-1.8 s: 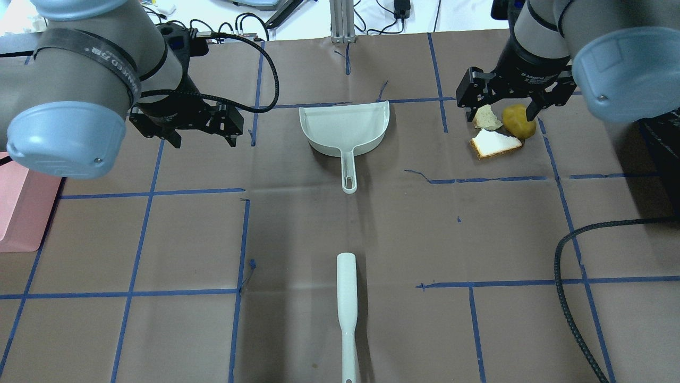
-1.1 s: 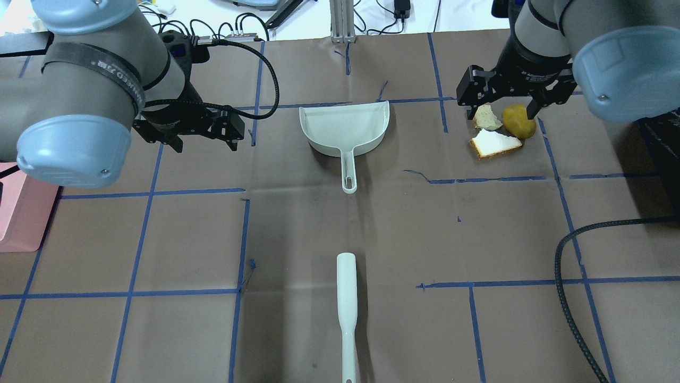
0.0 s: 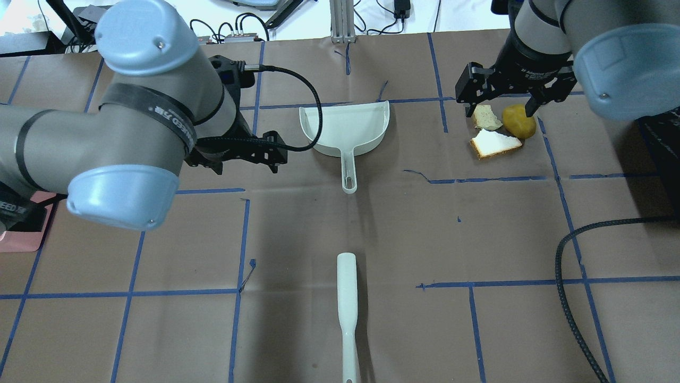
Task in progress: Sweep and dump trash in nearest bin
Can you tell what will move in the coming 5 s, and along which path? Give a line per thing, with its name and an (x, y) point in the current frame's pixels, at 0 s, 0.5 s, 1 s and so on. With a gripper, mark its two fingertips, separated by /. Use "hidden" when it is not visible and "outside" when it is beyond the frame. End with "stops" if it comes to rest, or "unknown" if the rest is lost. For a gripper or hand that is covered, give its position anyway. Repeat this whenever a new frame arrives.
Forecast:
robot's left gripper: (222, 170)/(272, 168) (273, 218)/(320, 218) (300, 270)/(346, 273) (308, 304)/(357, 305) (320, 315)/(368, 314) (329, 332)/(377, 336) (326, 342)/(373, 344) (322, 354)/(369, 354) (326, 358)/(368, 357) (332, 357)/(366, 357) (341, 357)/(358, 357)

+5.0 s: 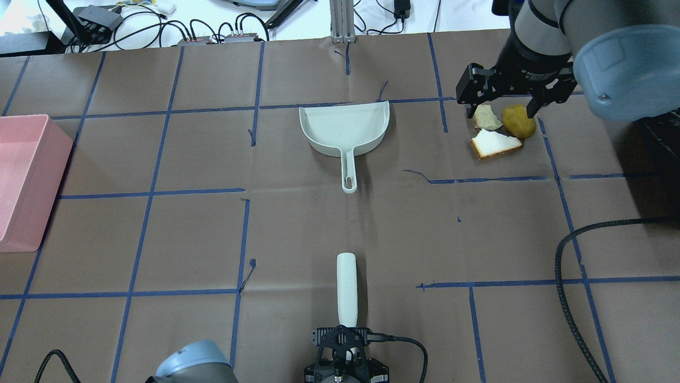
white hand brush: (347, 321) (353, 316) (361, 305) (369, 283) (329, 250) (283, 197) (236, 159) (215, 149) (202, 147) stops
robot's left gripper: (340, 357)/(359, 357) (345, 355)/(359, 355) (357, 339)/(370, 339) (364, 316)/(378, 316) (324, 280)/(338, 280) (277, 227)/(291, 227) (221, 182)/(235, 182) (188, 169)/(201, 170) (183, 170)/(196, 171) (186, 176)/(199, 176) (186, 175)/(199, 176)
robot's right gripper: (471, 114)/(526, 114) (471, 114)/(526, 114) (471, 114)/(526, 114) (471, 114)/(526, 114) (471, 113)/(526, 114) (470, 113)/(526, 113) (467, 119)/(522, 119) (433, 122)/(484, 119) (375, 119)/(422, 114) (341, 127)/(384, 122) (326, 143)/(365, 139)

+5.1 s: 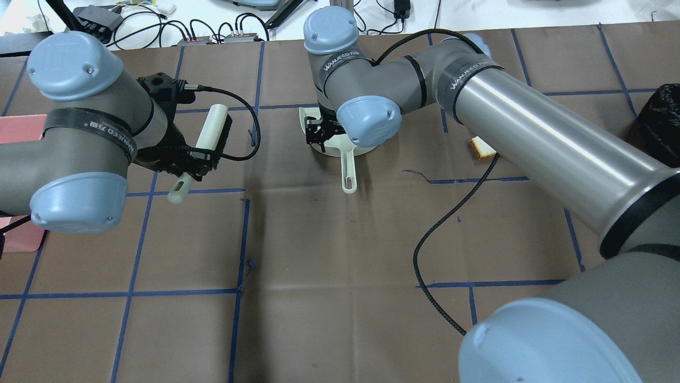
white hand brush: (202, 151) (202, 150) (202, 150) (201, 149) (203, 152) (205, 153) (205, 153) (205, 153) (205, 153) (207, 152) (222, 152)
pale green dustpan: (345, 134) (345, 134) (345, 134) (346, 134) (347, 132) (347, 125) (355, 113) (393, 98) (469, 85) (554, 84) (610, 92)
robot's left gripper: (186, 175)/(199, 176) (186, 175)/(199, 176) (185, 174)/(198, 175) (185, 173)/(198, 174) (187, 175)/(200, 176) (190, 177)/(202, 178) (190, 177)/(203, 178) (190, 177)/(203, 178) (190, 177)/(203, 178) (191, 176)/(204, 177) (203, 176)/(216, 178)
robot's right gripper: (326, 148)/(365, 144) (329, 158)/(368, 155) (332, 163)/(370, 161) (334, 166)/(367, 164) (342, 165)/(359, 165) (344, 159)/(357, 159) (354, 147)/(368, 146) (402, 129)/(417, 126) (499, 112)/(513, 106) (621, 106)/(630, 95) outside

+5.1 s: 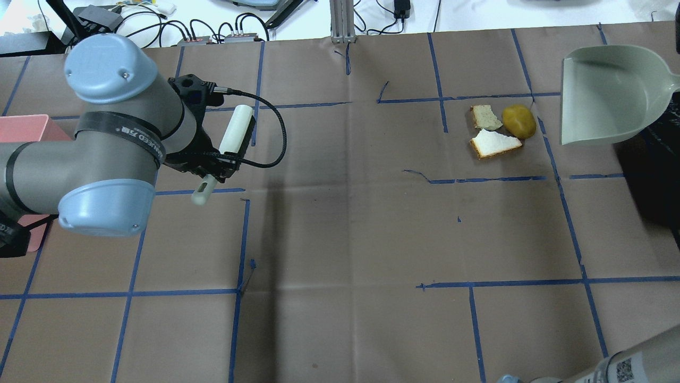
white hand brush: (226, 152) (294, 152) (392, 149) (429, 143) (460, 143) (487, 145) (502, 148) (516, 151) (532, 153) (560, 158) (576, 154)
pale green dustpan: (619, 94) (622, 98) (599, 104) (581, 109) (570, 114) stops
small bread chunk: (486, 117) (486, 117) (486, 117) (486, 117) hidden hidden hidden hidden (519, 115) (542, 113) (551, 117)
robot's left gripper: (211, 176)/(224, 178) (281, 174)/(294, 176) (375, 168)/(387, 170) (423, 156)/(435, 157) (450, 164)/(462, 165) (468, 168)/(480, 168) (475, 174)/(486, 173) (493, 176)/(504, 175) (528, 179)/(540, 178) (560, 182)/(573, 180) (578, 177)/(592, 175)
robot's right gripper: outside outside (668, 91)/(663, 79) (643, 96)/(640, 85) (631, 104)/(627, 93) (628, 109)/(624, 98) stops

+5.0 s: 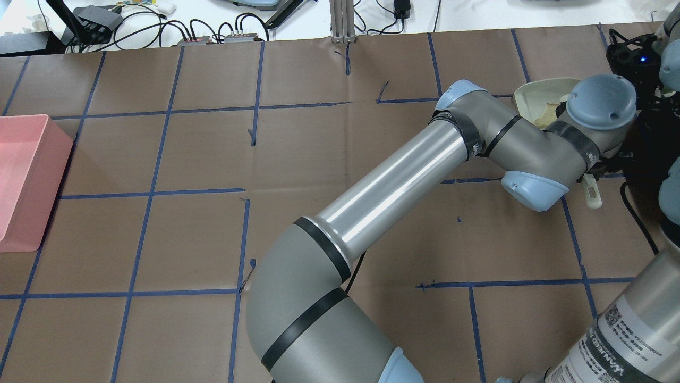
white hand brush: (577, 154) (558, 144) (501, 154) (430, 199) (374, 253) (350, 288) (350, 293) (352, 296) (349, 301) stops
pale green dustpan: (566, 118) (566, 118) (566, 118) (563, 115) (559, 108) (566, 102) (604, 108) (658, 120) (679, 112) hidden hidden
white bread slice: hidden hidden hidden (544, 140) (538, 132) (544, 126) (583, 134) (643, 149) hidden hidden hidden
small bread chunk: (551, 117) hidden hidden (548, 114) (542, 106) (548, 99) (585, 105) (640, 117) hidden hidden hidden
yellow potato: hidden hidden (585, 119) (580, 115) (576, 107) (585, 101) (625, 108) (679, 121) hidden hidden hidden
robot's left gripper: (578, 178)/(592, 176) (557, 169)/(570, 166) (497, 180)/(510, 178) (424, 233)/(437, 232) (364, 287)/(378, 286) (344, 321)/(357, 320) (345, 323)/(358, 322) (347, 327)/(360, 326) (344, 331)/(357, 331) (337, 327)/(361, 326) (327, 289)/(374, 285)
robot's right gripper: (628, 109)/(624, 98) (628, 109)/(624, 99) (628, 110)/(624, 99) (626, 109)/(622, 98) (617, 100)/(614, 89) (628, 95)/(624, 83) (672, 100)/(667, 87) outside outside outside outside

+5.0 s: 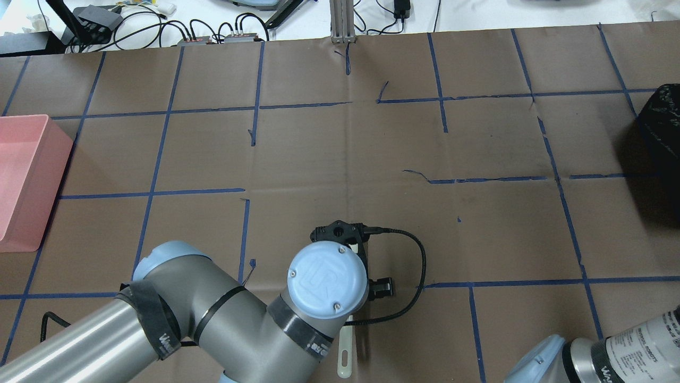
robot's left gripper: (328, 294)/(374, 291) (282, 204)/(332, 202) (199, 154)/(251, 153) (160, 156)/(213, 156) (151, 162)/(207, 161) (150, 164)/(206, 163) stops

